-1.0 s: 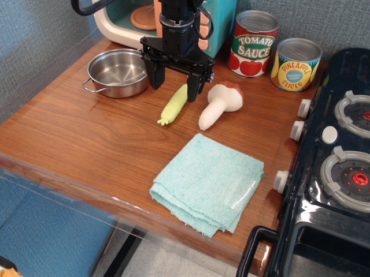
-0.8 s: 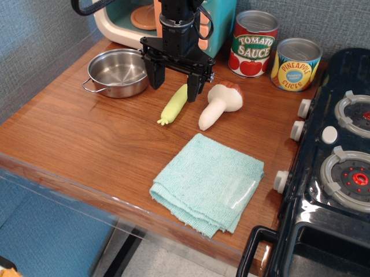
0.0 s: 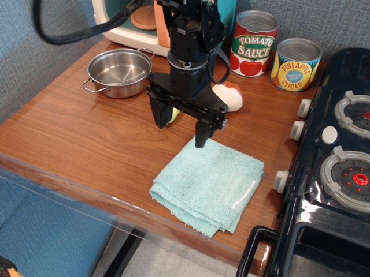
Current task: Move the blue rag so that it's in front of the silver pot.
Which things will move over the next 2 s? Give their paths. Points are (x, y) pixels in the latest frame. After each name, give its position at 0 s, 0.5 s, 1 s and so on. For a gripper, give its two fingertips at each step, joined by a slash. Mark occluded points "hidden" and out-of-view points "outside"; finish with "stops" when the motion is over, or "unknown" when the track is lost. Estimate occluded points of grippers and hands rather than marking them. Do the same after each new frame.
light blue rag: (208, 183) (208, 182) (208, 181) (154, 163) (88, 149)
toy mushroom: (221, 104) hidden hidden (221, 108) (221, 114)
black robot gripper: (161, 127)/(199, 147) (172, 149)/(210, 171) (180, 170)/(214, 194) (121, 148)/(156, 168) (50, 129)/(85, 144)

